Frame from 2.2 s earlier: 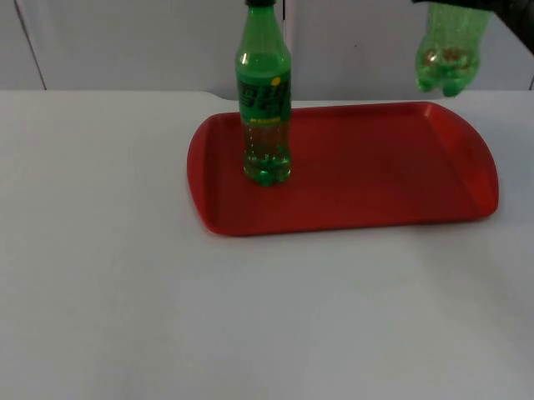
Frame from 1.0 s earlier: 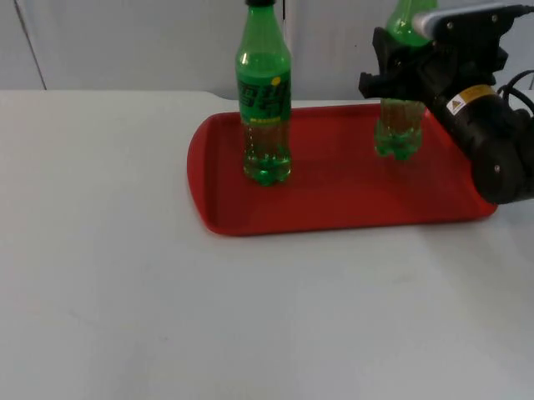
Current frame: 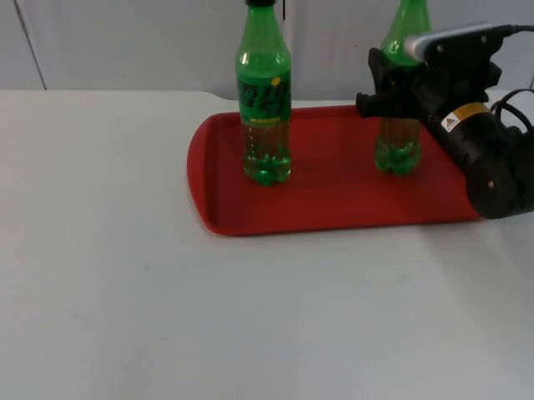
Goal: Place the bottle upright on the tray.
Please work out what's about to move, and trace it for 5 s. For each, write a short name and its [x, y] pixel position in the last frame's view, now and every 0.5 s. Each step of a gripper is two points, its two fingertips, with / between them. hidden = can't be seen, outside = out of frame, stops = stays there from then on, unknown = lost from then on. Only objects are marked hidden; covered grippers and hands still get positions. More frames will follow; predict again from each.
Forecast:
black robot gripper: [375, 52]/[432, 52] [359, 53]/[451, 50] [365, 61]/[456, 57] [384, 78]/[475, 73] [425, 119]/[513, 109] [468, 160]/[532, 144] [497, 169]/[532, 154] outside outside outside outside

